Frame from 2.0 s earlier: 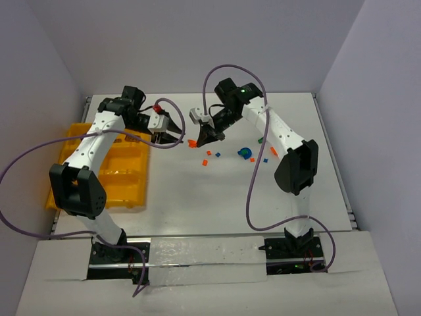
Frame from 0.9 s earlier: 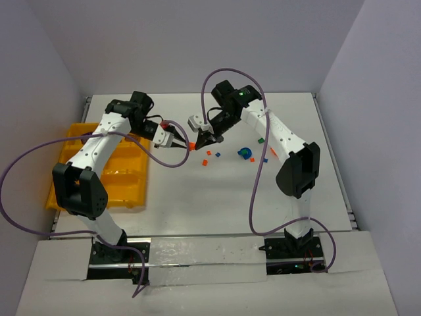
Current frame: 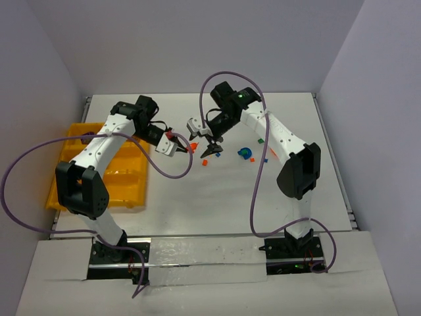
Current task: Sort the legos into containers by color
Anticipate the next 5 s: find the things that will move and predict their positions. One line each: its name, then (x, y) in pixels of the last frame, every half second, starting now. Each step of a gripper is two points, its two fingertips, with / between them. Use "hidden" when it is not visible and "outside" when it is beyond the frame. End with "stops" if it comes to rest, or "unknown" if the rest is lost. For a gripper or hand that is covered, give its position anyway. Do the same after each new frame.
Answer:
orange curved lego piece: (193, 147) (182, 154) (160, 147) (137, 143) (123, 155) (121, 160) (125, 165) stops
orange round lego piece: (277, 150) (277, 150) (277, 150) (277, 150) (277, 150) (277, 150) (277, 150) (277, 150) (277, 150) (274, 143) (244, 130)
robot's left gripper: (188, 152)/(188, 152) (179, 158)/(179, 158) (157, 150)/(157, 150) (136, 146)/(136, 146) (127, 156)/(127, 156) (122, 160)/(122, 160) (118, 153)/(128, 157) (135, 113)/(147, 120) (138, 113)/(150, 120) (140, 114)/(153, 121) (167, 108)/(178, 114)
robot's right gripper: (200, 158)/(190, 142) (210, 158)/(202, 136) (220, 142)/(225, 123) (224, 139)/(234, 123) (227, 137)/(238, 123) (233, 136)/(248, 124) (262, 136)/(279, 130) (285, 144)/(294, 144) (280, 150)/(285, 151) (283, 148)/(283, 148) (229, 122)/(229, 122)

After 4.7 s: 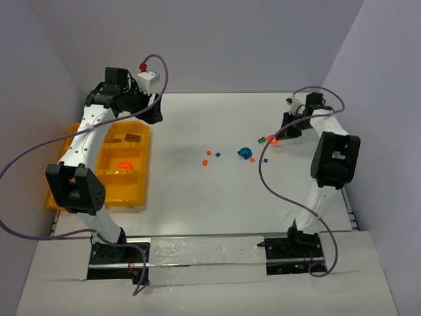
orange round lego piece: (272, 140) (225, 124) (200, 119) (196, 123) (164, 134) (123, 155) (119, 164) stops
robot's left gripper: (149, 111)/(163, 119) (179, 109)/(188, 113) (190, 111)/(196, 115) (198, 118)/(198, 118) (156, 123)/(156, 123) (121, 160)/(121, 160) (115, 161)/(121, 162) (112, 147)/(123, 150) (148, 141)/(158, 145) (144, 139)/(156, 140) (141, 137)/(153, 138)
robot's right gripper: (276, 139)/(276, 139) (210, 117)/(210, 117) (200, 116)/(200, 116) (199, 117)/(199, 117) (204, 122)/(216, 113) (225, 130)/(238, 122) (235, 137)/(249, 130) (252, 155)/(266, 149) (261, 160)/(272, 157) (250, 166)/(260, 162) (252, 163)/(261, 160)

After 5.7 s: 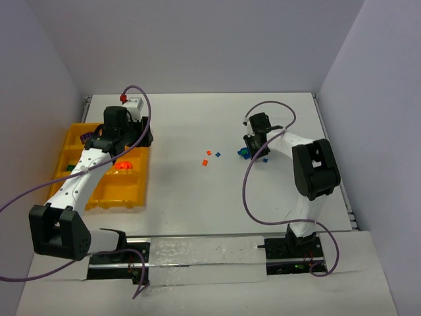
small orange lego: hidden hidden (249, 164) (222, 157) (196, 153) (190, 159) (188, 161) (183, 159) hidden hidden hidden
robot's left gripper: (140, 137)/(153, 138) (140, 137)/(153, 138) (140, 137)/(156, 139) (152, 138)/(168, 148) (178, 151)/(185, 164) (186, 155)/(191, 166) (190, 159)/(191, 163) (188, 159)/(189, 162) (140, 151)/(142, 152) (120, 164)/(123, 164) (118, 153)/(127, 153)
robot's right gripper: (252, 159)/(257, 157) (250, 157)/(255, 155) (250, 159)/(252, 159) (223, 146)/(224, 146) (195, 153)/(195, 153) (188, 161)/(188, 161) (188, 161)/(188, 161) (188, 158)/(188, 163) (205, 142)/(214, 144) (218, 148)/(232, 145) (221, 147)/(234, 144)

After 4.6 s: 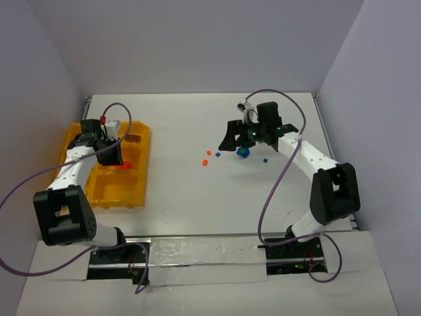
orange square lego: (205, 163) (205, 163) (205, 163) (205, 163) (205, 163) hidden hidden hidden (137, 171) (137, 171) hidden
robot's left gripper: (120, 163)/(123, 163) (121, 149)/(131, 150) (186, 154)/(193, 157) (202, 157)/(209, 160) (203, 162)/(210, 164) (200, 161)/(201, 161) (138, 135)/(140, 135) (122, 158)/(124, 158) (118, 157)/(135, 157) (184, 139)/(195, 145) (205, 140)/(212, 147)
robot's right gripper: (219, 148)/(233, 145) (221, 147)/(235, 144) (238, 141)/(253, 141) (239, 140)/(254, 141) (240, 141)/(255, 141) (240, 140)/(255, 141) (240, 142)/(254, 143) (240, 142)/(254, 143) (240, 142)/(255, 142) (242, 142)/(257, 143) (246, 143)/(261, 145)

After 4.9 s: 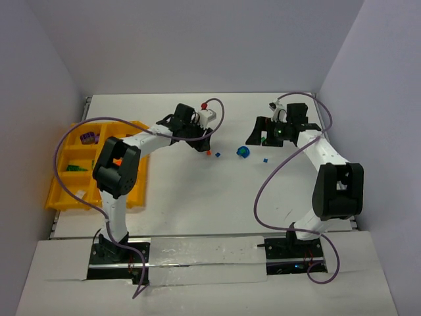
robot's left gripper: (203, 143)/(210, 149) (209, 147)/(214, 153) (210, 152)/(214, 156) (210, 152)/(212, 156) (209, 152)/(210, 155) (201, 146)/(202, 148) (144, 144)/(146, 145) (125, 162)/(127, 162) (115, 159)/(126, 160) (114, 127)/(126, 131) (133, 118)/(145, 123)
robot's right gripper: (246, 143)/(261, 144) (248, 144)/(263, 145) (249, 144)/(264, 146) (249, 145)/(264, 147) (248, 145)/(263, 147) (248, 145)/(262, 147) (248, 145)/(262, 148) (248, 146)/(263, 147) (250, 146)/(265, 147) (260, 133)/(278, 131) (262, 137)/(280, 138)

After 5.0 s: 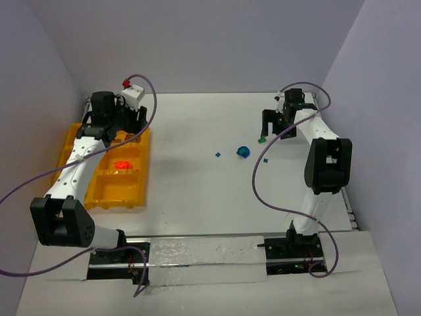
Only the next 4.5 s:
green lego brick: (262, 140) (262, 140) (262, 140) (263, 140) (266, 141) (264, 130) (255, 111) (230, 100) (206, 97) (189, 101)
robot's left gripper: (135, 118)/(147, 124) (144, 122)/(156, 127) (144, 114)/(156, 119) (143, 115)/(155, 120) (143, 116)/(155, 121) (141, 120)/(159, 125) (142, 112)/(157, 115) (142, 108)/(155, 113) (163, 114)/(175, 121) (174, 102)/(185, 107)
robot's right gripper: (262, 137)/(280, 138) (262, 123)/(281, 128) (258, 130)/(276, 136) (259, 139)/(275, 143) (264, 143)/(272, 145) (265, 142)/(268, 143) (253, 109)/(256, 109) (226, 105)/(228, 105) (201, 96)/(203, 97) (188, 100)/(190, 102)

